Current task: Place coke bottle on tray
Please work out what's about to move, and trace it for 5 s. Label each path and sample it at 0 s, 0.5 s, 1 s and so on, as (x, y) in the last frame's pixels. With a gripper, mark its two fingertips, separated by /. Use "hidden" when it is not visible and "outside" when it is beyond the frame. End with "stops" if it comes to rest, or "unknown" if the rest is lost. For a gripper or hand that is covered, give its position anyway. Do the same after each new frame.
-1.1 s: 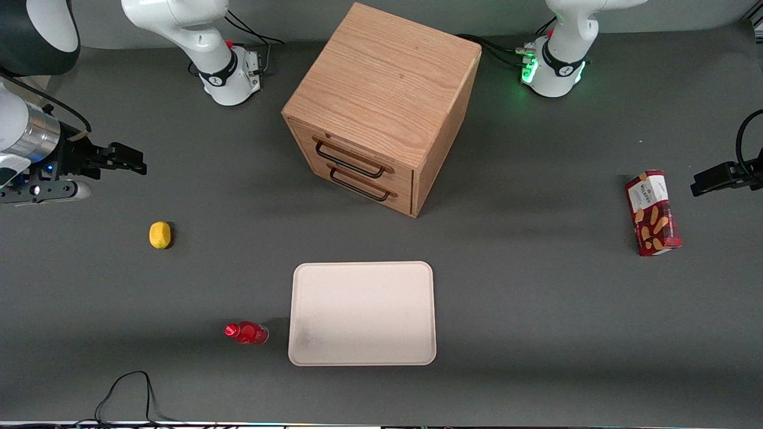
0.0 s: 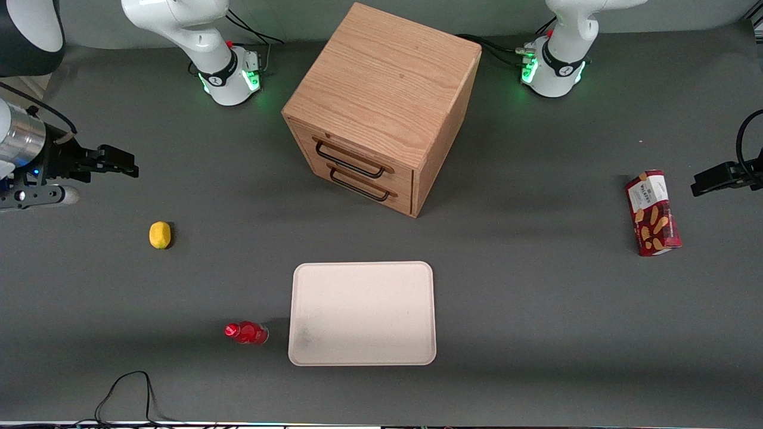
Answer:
red coke bottle: (248, 332) (248, 332) (248, 332) (248, 332) (248, 332) (248, 332) (248, 332) (248, 332) (241, 319) (220, 289) (206, 275)
gripper: (92, 178)/(136, 173) (130, 212)/(174, 207) (168, 252)/(210, 248) (198, 303)/(236, 302) (210, 323)/(247, 323) (213, 327)/(249, 327) (223, 329)/(244, 330) (228, 329)/(240, 331) (228, 319)/(240, 321) (195, 286)/(208, 288) (171, 265)/(186, 267)

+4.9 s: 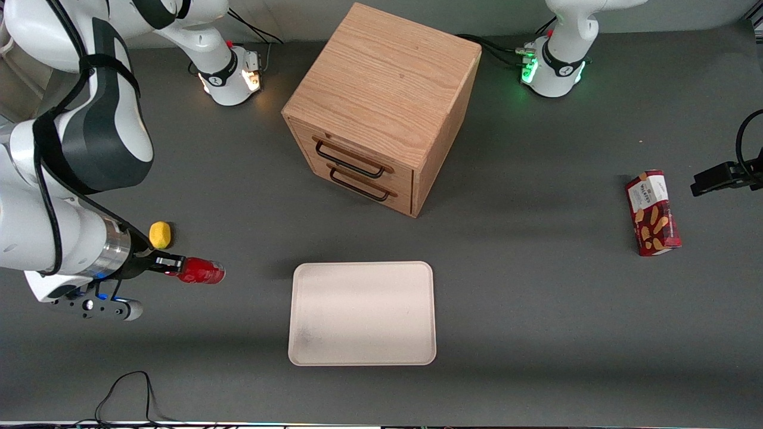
red coke bottle: (197, 271) (234, 289) (275, 319) (294, 331) (296, 336) (299, 338) stops
gripper: (170, 266)/(184, 268) (205, 281)/(217, 284) (253, 310)/(264, 316) (275, 321)/(286, 327) (278, 325)/(289, 330) (283, 327)/(294, 332) (277, 328)/(299, 337) (270, 325)/(304, 339) (269, 322)/(303, 336) (247, 287)/(284, 300) (171, 228)/(215, 226)

